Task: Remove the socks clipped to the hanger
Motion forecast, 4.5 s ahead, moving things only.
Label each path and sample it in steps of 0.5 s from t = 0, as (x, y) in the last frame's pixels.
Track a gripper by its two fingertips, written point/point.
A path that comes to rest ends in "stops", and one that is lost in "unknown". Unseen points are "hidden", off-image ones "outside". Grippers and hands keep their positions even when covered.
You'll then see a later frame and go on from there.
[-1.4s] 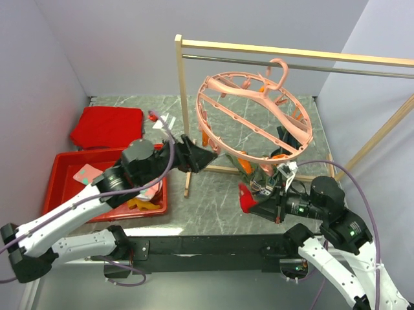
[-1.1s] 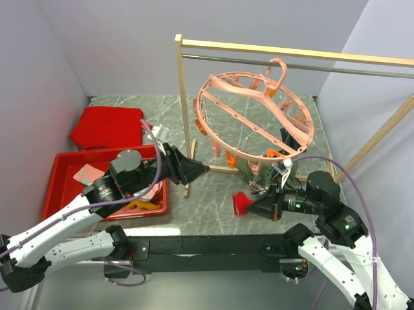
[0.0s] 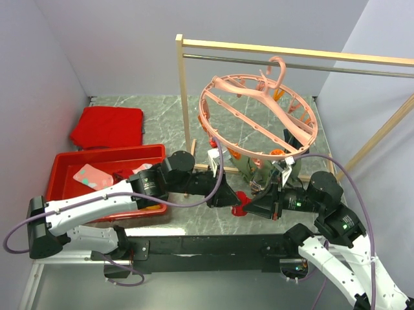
red sock: (241, 203) (202, 196) (157, 187) (129, 183) (125, 185) (125, 187) hidden (124, 185) stops
robot's left gripper: (240, 202)/(241, 202) (212, 184)/(212, 184) (174, 166)/(174, 166) (126, 152)/(126, 152) (117, 171)/(137, 157) (146, 171)/(160, 157) (180, 178)/(190, 168) (179, 187)/(176, 179) (176, 189)/(170, 180) (177, 190)/(169, 179)
robot's right gripper: (243, 208)/(243, 207) (249, 214)/(257, 201) (248, 208)/(260, 200) (244, 210)/(257, 205) (242, 204)/(255, 200) (244, 195)/(257, 193) (244, 193)/(258, 196) (236, 199)/(244, 199) (238, 196)/(246, 205) (239, 195)/(247, 205)

